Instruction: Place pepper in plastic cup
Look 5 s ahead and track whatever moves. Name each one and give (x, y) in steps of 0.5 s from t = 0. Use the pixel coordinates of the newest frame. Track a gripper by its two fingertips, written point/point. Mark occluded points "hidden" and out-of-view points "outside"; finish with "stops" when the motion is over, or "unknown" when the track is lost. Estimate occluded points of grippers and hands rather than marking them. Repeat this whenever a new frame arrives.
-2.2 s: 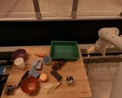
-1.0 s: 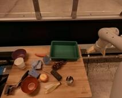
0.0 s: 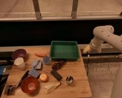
robot's right gripper: (84, 52)/(97, 51) (70, 54)/(81, 50) (68, 55)/(79, 50) (66, 53)/(77, 49) (55, 51)/(65, 44) (50, 50)/(59, 42) (49, 50)/(58, 42) (39, 50)/(47, 41) (37, 50)/(45, 41) (36, 52)/(43, 44) (32, 54)/(39, 45)

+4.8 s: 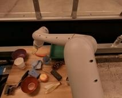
orange-red chili pepper: (41, 55) (41, 55) (41, 55) (41, 55) (41, 55) (41, 55) (41, 55) (41, 55) (41, 55) (41, 54) (42, 51)
robot's right gripper: (33, 54)/(40, 45) (32, 54)/(39, 45) (33, 57)/(39, 48) (33, 57)/(40, 49) (35, 58)/(41, 50) (36, 59)/(42, 52) (35, 59)/(41, 52) (32, 59)/(38, 52) (35, 57)/(37, 55) (37, 56)/(37, 56) (37, 52)/(37, 51)

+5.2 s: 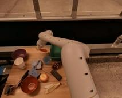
orange-red chili pepper: (42, 50) (47, 49) (47, 50) (41, 51) (40, 55) (42, 57) (45, 57) (45, 56) (45, 56) (45, 55) (45, 56)
robot's right gripper: (37, 49)/(38, 48) (42, 47)/(42, 46) (43, 48)/(43, 47) (35, 49)/(36, 49) (34, 53)/(34, 53) (37, 56)/(37, 55) (40, 55)/(40, 54) (41, 54)/(42, 53) (39, 53)/(43, 52) (38, 53)/(43, 50) (37, 53)/(43, 50)

